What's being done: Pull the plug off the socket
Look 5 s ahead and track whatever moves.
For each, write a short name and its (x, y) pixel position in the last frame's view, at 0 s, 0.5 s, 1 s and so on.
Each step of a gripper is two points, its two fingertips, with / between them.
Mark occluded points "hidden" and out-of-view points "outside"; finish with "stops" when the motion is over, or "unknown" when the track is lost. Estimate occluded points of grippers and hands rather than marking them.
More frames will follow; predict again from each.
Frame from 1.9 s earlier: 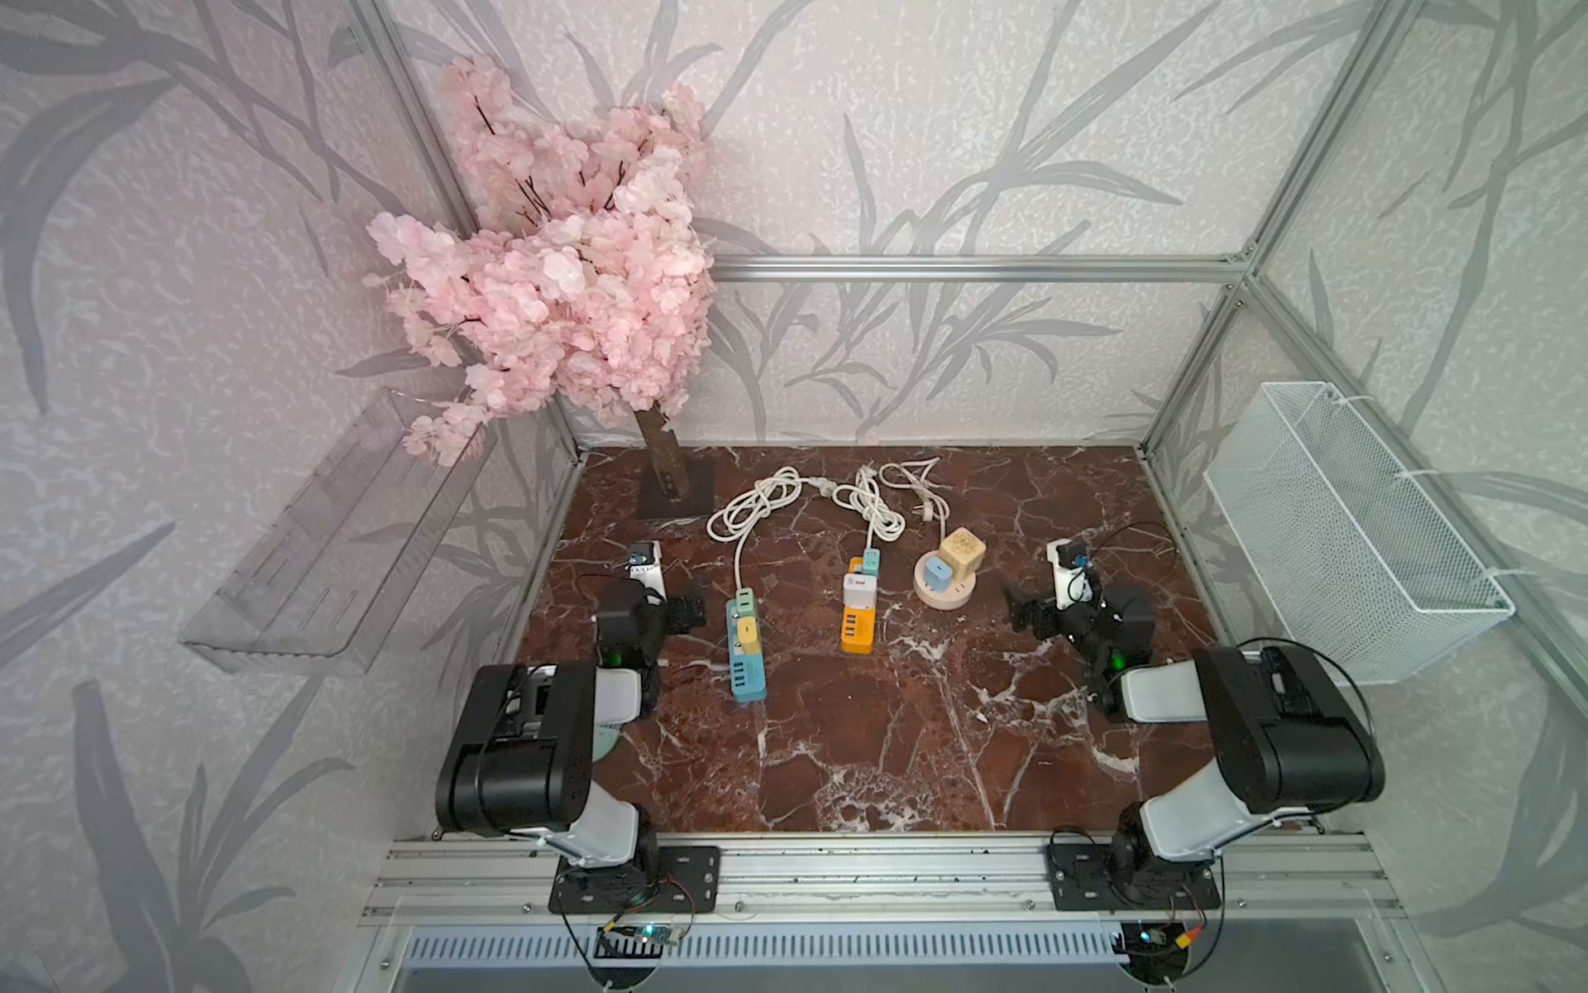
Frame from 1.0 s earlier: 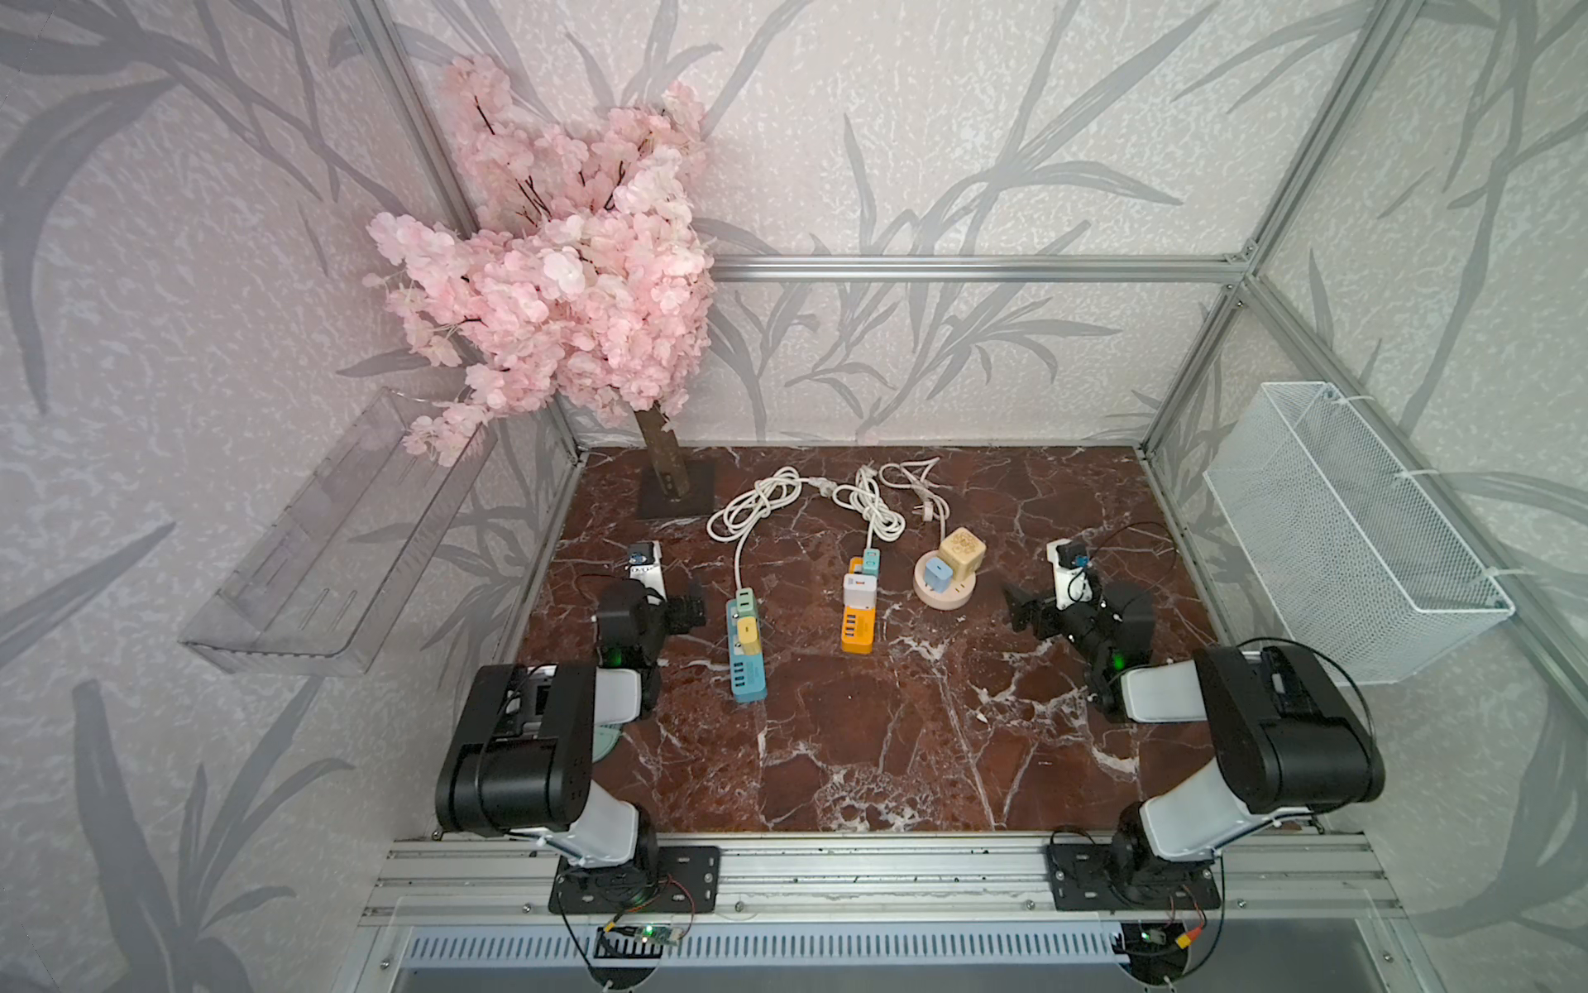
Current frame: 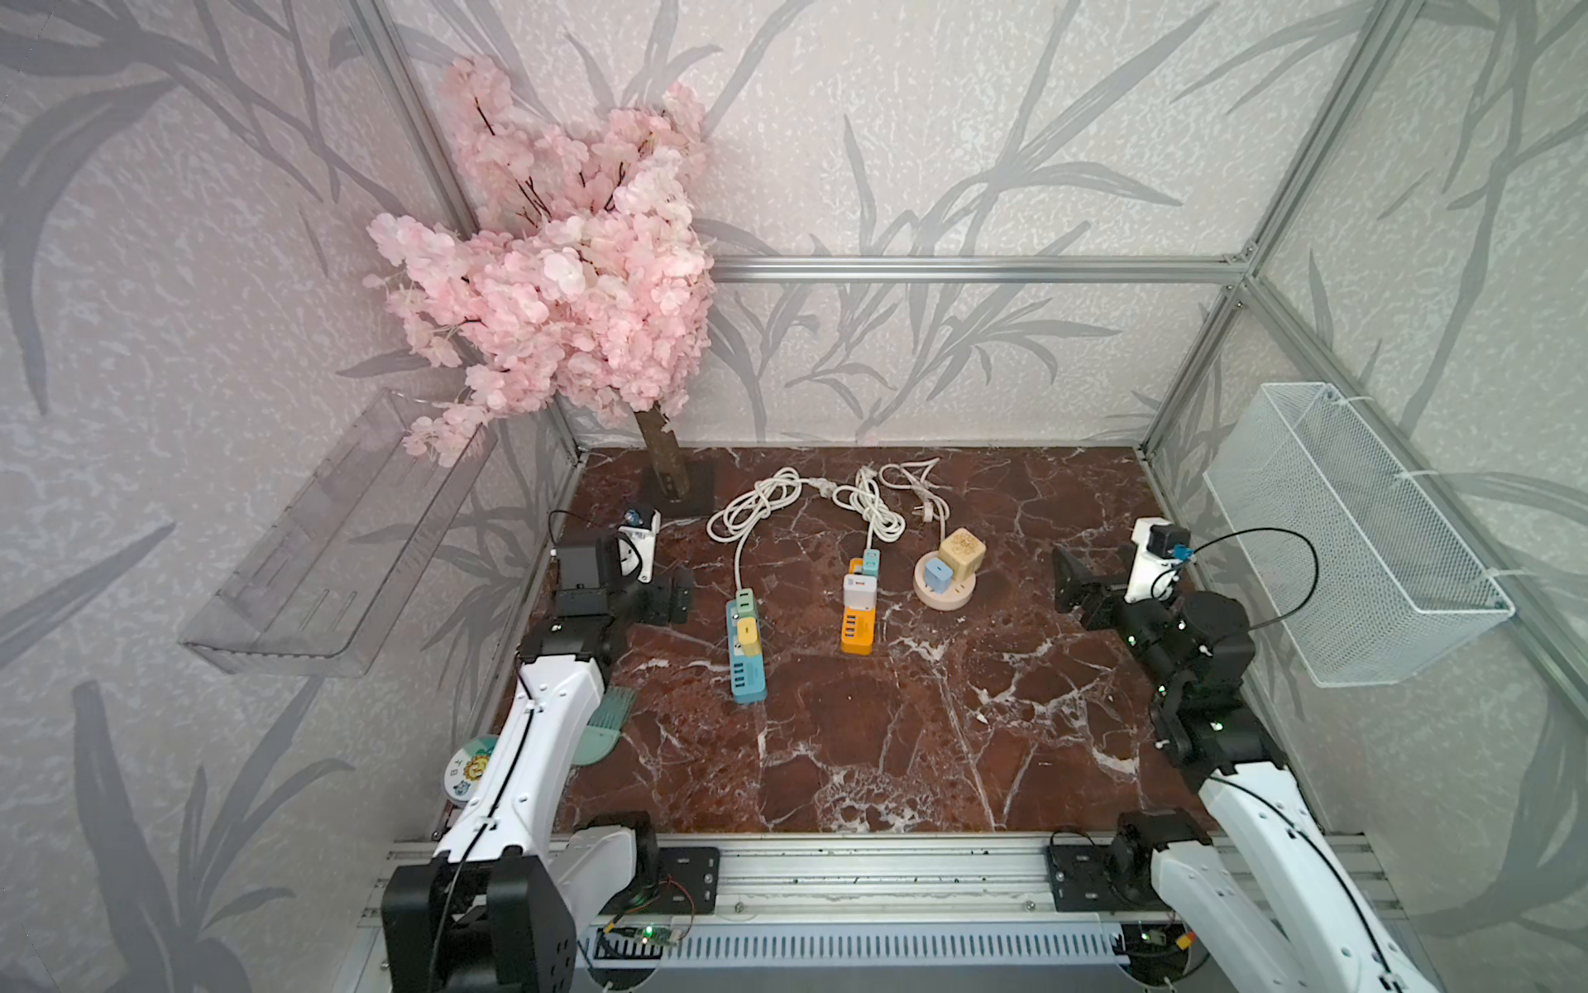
green plug: (744, 603) (744, 603) (744, 603) (744, 603) (744, 603) (744, 602) (742, 601) (734, 606) (731, 629) stops
robot's left gripper: (630, 566)/(693, 577) (640, 616)/(702, 625) (637, 625)/(699, 630) (629, 628)/(690, 623) (621, 628)/(683, 620) (622, 629)/(684, 621) (622, 628)/(684, 621) (625, 628)/(684, 621) (664, 636)/(702, 637) (706, 644)/(706, 644) (714, 647)/(714, 647)
robot's right gripper: (1054, 550)/(1117, 547) (1024, 539)/(1045, 562) (916, 553)/(951, 550) (784, 720)/(827, 689) (719, 730)/(767, 697) (718, 688)/(765, 661) (727, 690)/(765, 664) (746, 691)/(775, 667) (753, 719)/(778, 691) (757, 720)/(794, 679) (776, 684)/(815, 658)

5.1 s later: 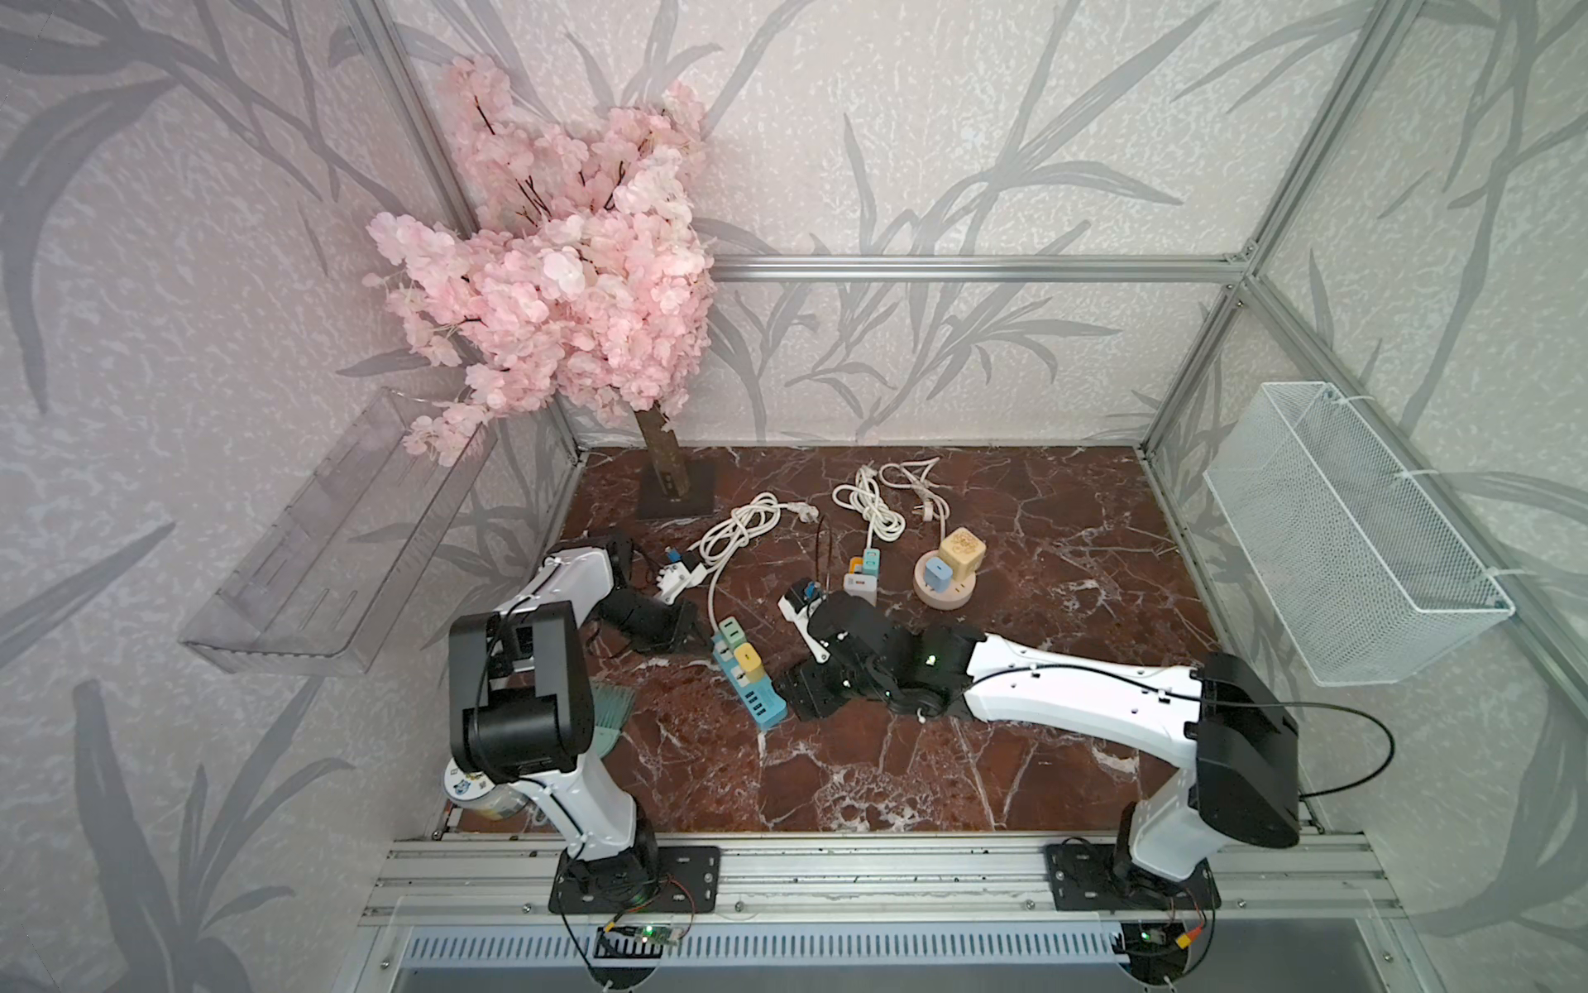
robot's right gripper: (776, 685)/(815, 659) (771, 682)/(810, 657) (752, 697)/(783, 672) (742, 690)/(774, 664) (738, 685)/(771, 658) (735, 682)/(767, 655) (732, 669)/(760, 645) (743, 667)/(759, 653) stops

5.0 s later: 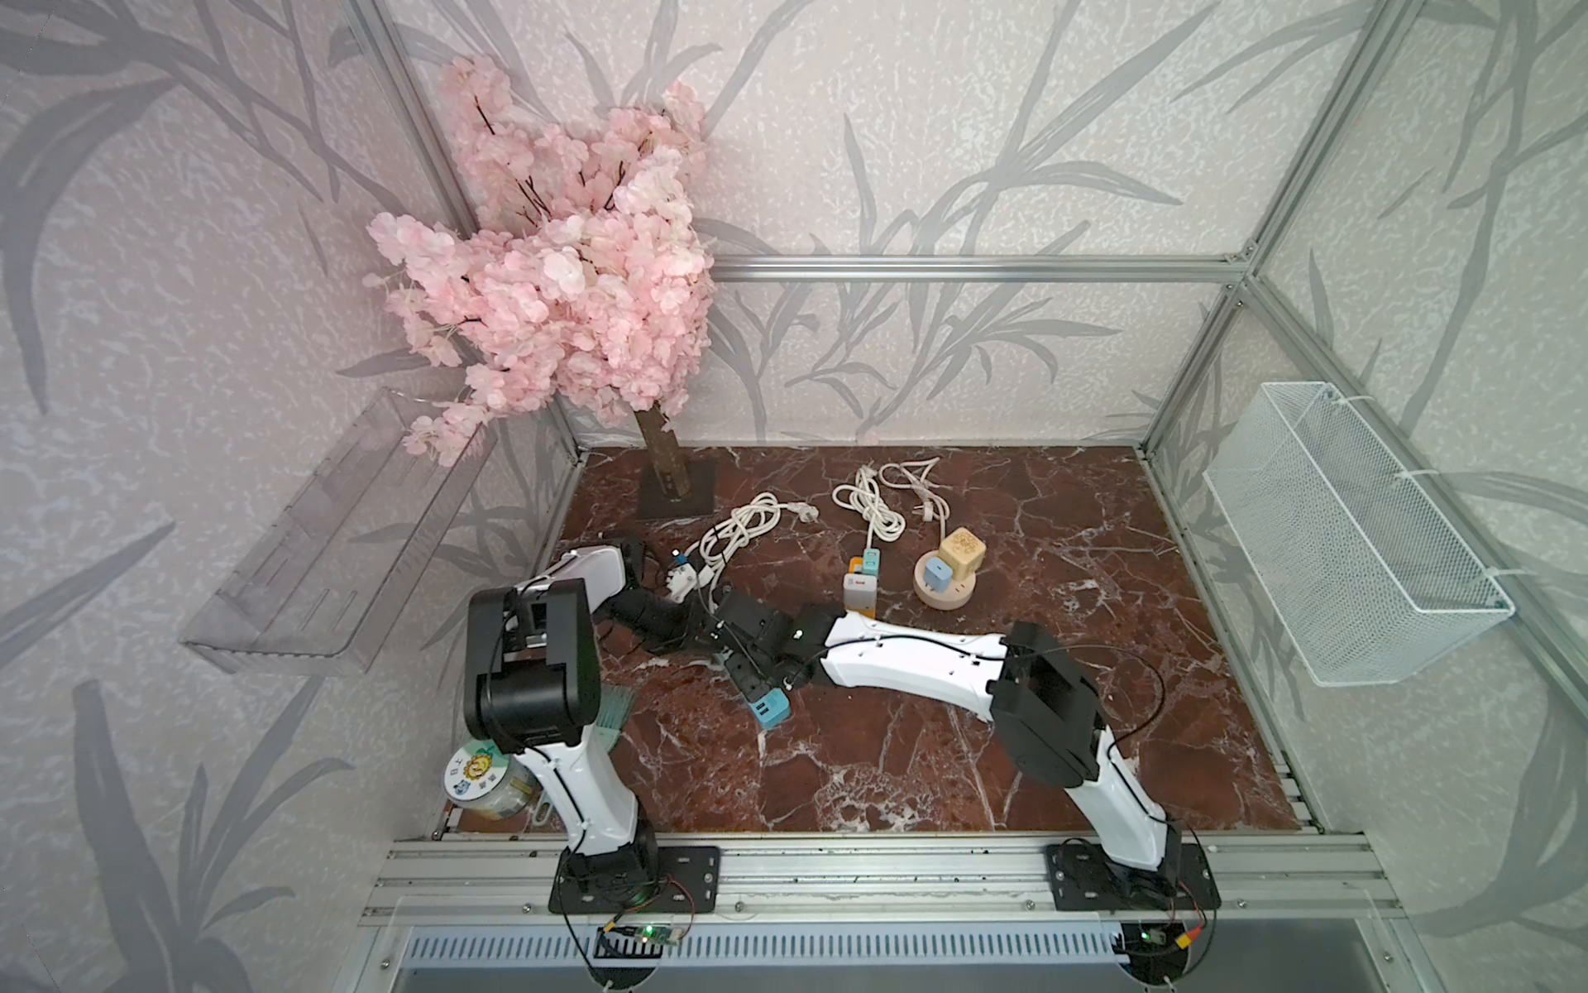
yellow plug: hidden hidden hidden hidden (988, 586) (1014, 620) hidden (1094, 571) (1095, 574) (1097, 576) hidden
robot's right gripper: (745, 667)/(762, 655) (746, 668)/(762, 656) (740, 661)/(755, 646) (780, 665)/(797, 651) (967, 581)/(985, 585) (1014, 619)/(1027, 631) (1071, 609)/(1077, 626) (1101, 569)/(1099, 584) (1103, 556)/(1103, 592) (1112, 555)/(1122, 597) (1006, 587)/(1038, 612)

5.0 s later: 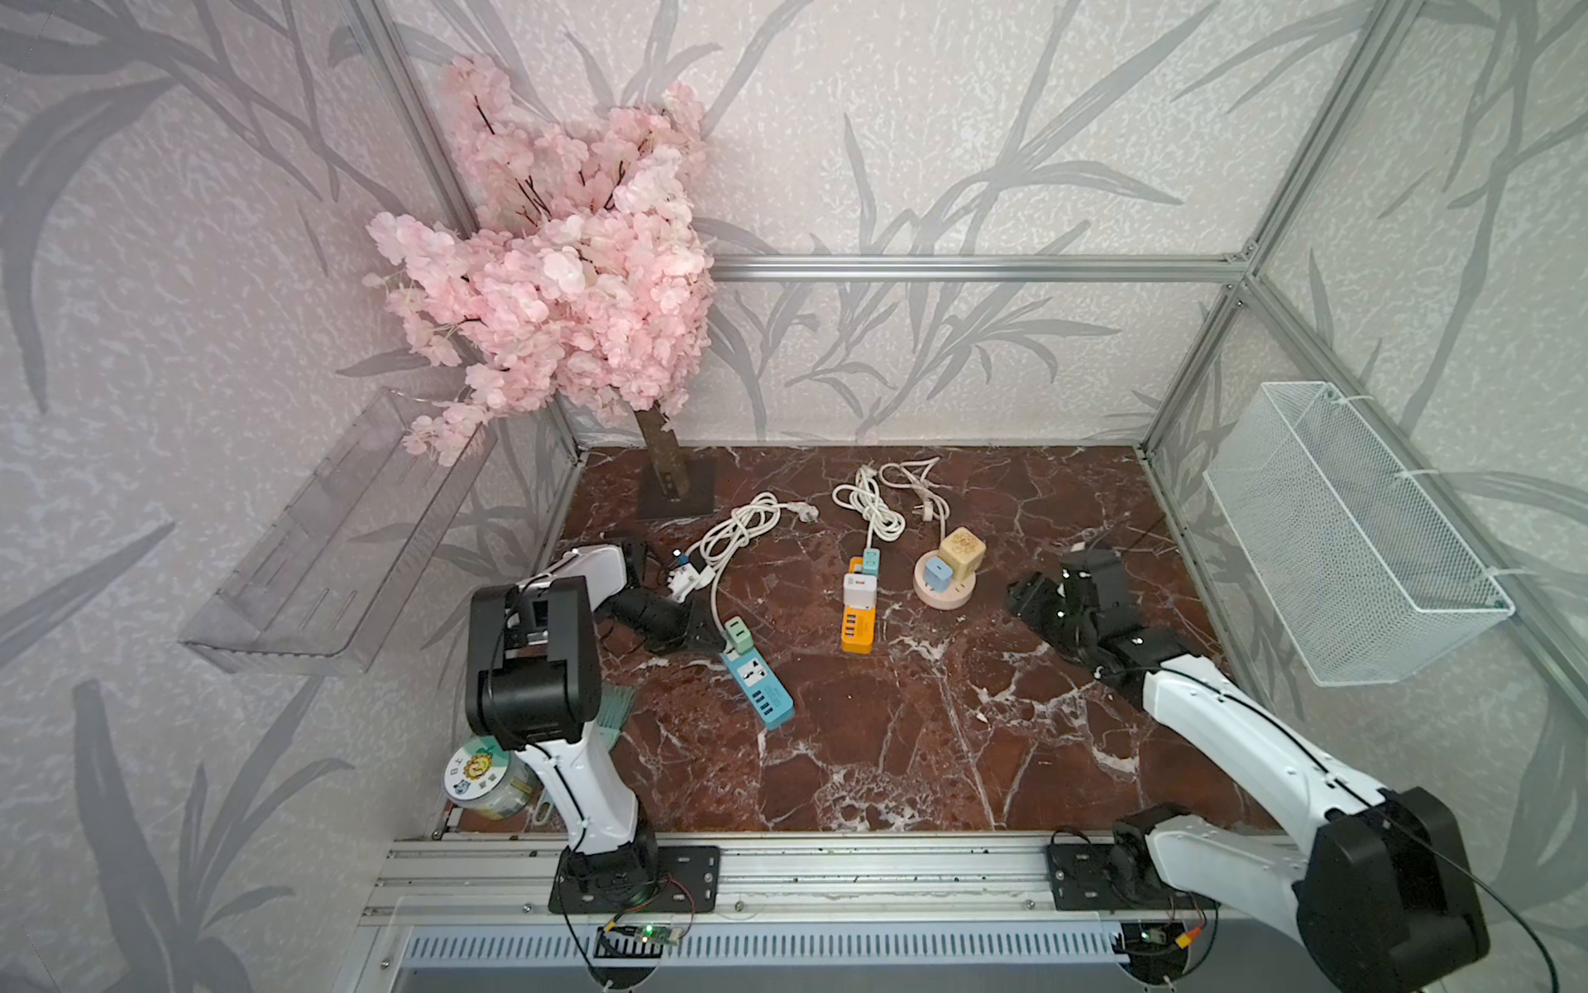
robot's right gripper: (1006, 587)/(1038, 612) (843, 607)/(880, 590) (743, 650)/(775, 620) (714, 653)/(746, 622) (723, 649)/(752, 622) (730, 653)/(757, 628) (723, 644)/(749, 623) stops

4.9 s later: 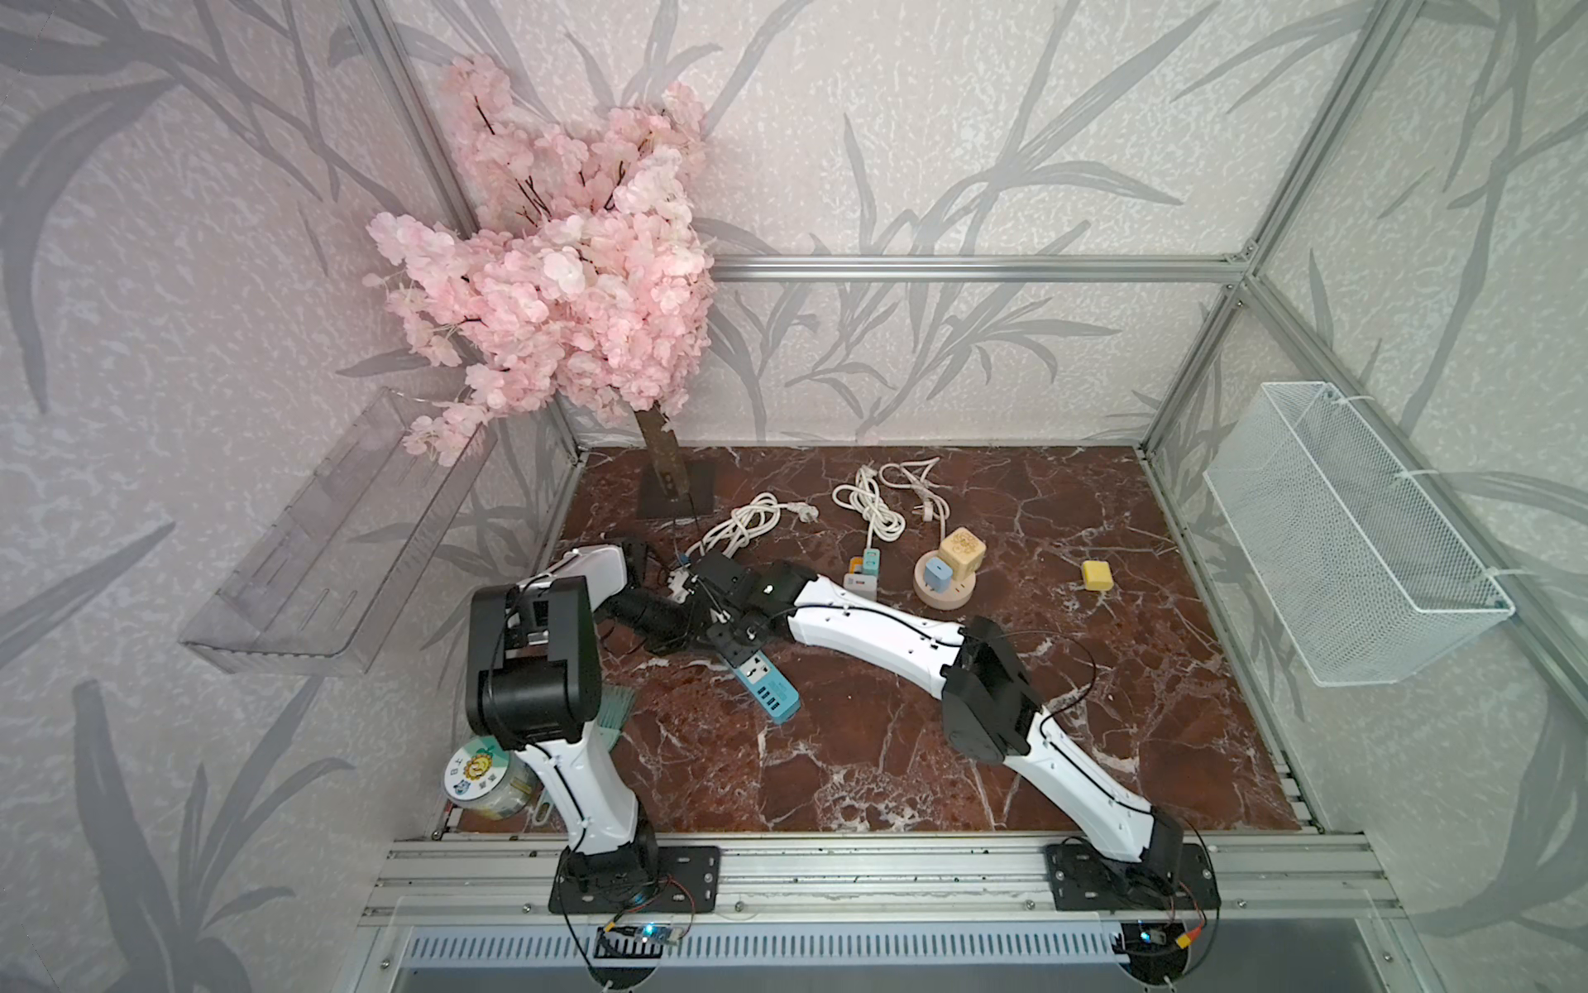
green plug: hidden hidden hidden hidden hidden hidden (1025, 601) (1084, 603) hidden (1060, 581) hidden
robot's right gripper: (729, 642)/(743, 630) (730, 643)/(745, 630) (729, 645)/(743, 631) (728, 646)/(741, 631) (720, 625)/(736, 612) (881, 598)/(897, 597) (1025, 596)/(1038, 607) (1101, 592)/(1108, 608) (1103, 600)/(1108, 617) (1060, 562)/(1066, 577) (1059, 550)/(1065, 565)

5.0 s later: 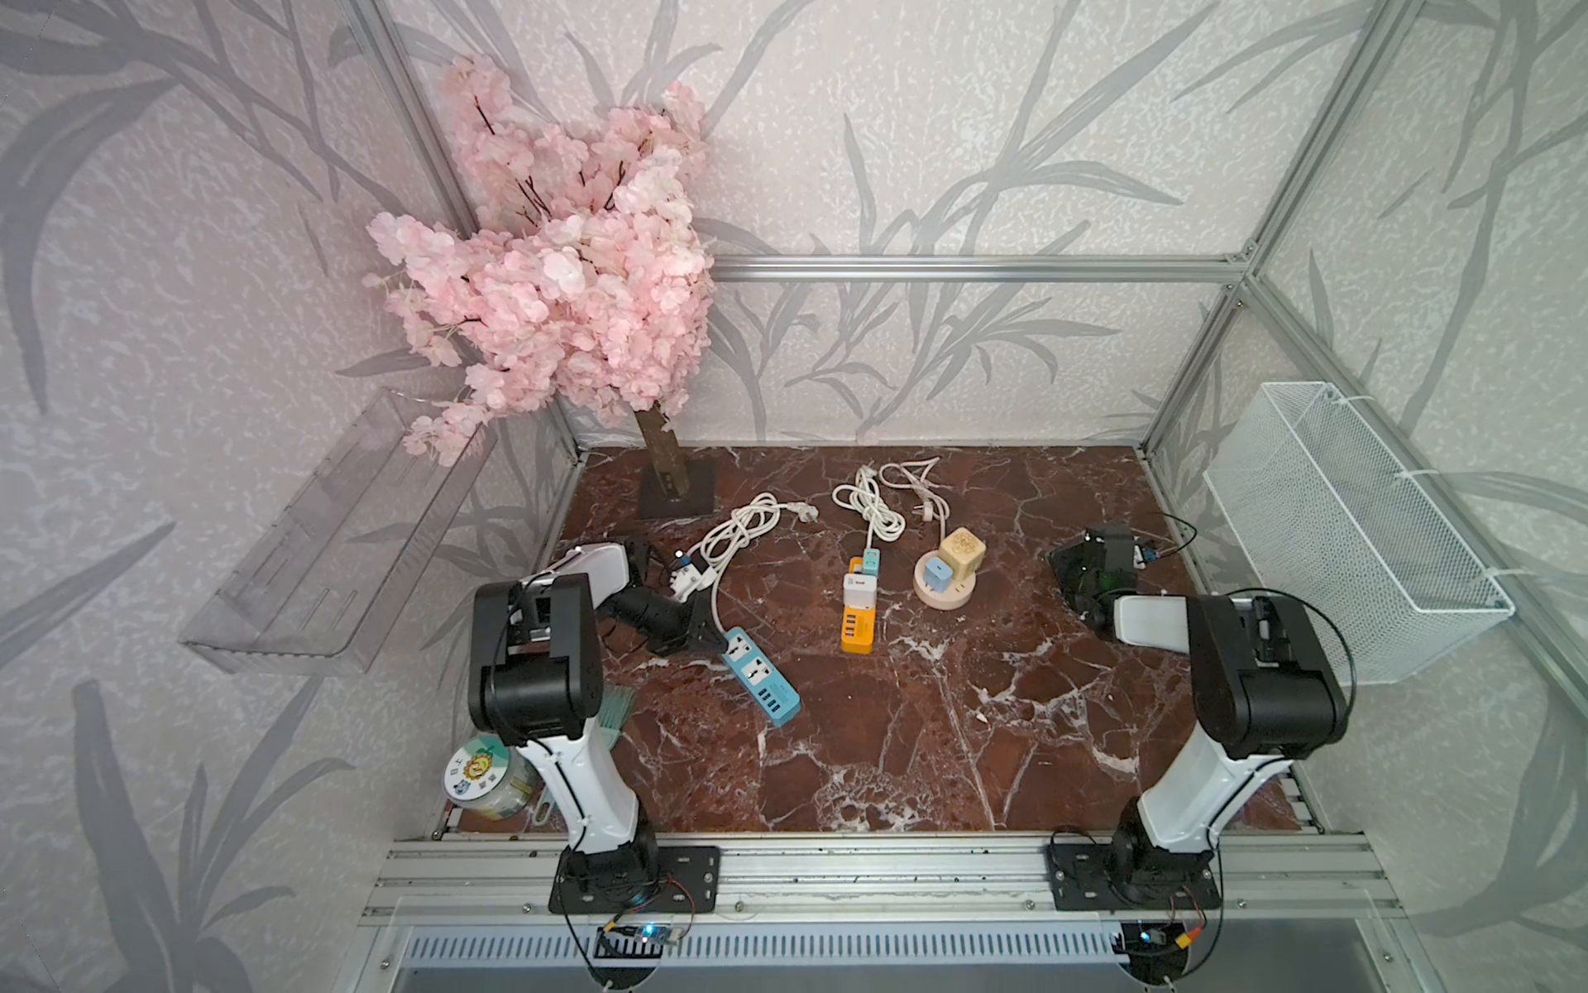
blue power strip: (762, 678) (762, 678) (762, 678) (762, 678) (758, 676) (757, 675) (757, 675) (752, 675) (727, 657) (702, 628) (702, 628)
robot's left gripper: (726, 647)/(726, 647) (726, 647)/(726, 647) (726, 647)/(726, 647) (726, 647)/(726, 647) (716, 609)/(722, 608) (674, 640)/(695, 646) (639, 644)/(677, 650) stops
robot's right gripper: (1060, 550)/(1065, 565) (1055, 551)/(1061, 566) (1051, 555)/(1065, 584) (1062, 559)/(1082, 591) (975, 583)/(1005, 591) (851, 696)/(884, 668) (777, 728)/(811, 685) (761, 723)/(792, 685) (735, 691)/(761, 667) (695, 664)/(730, 640) (723, 639)/(766, 613)

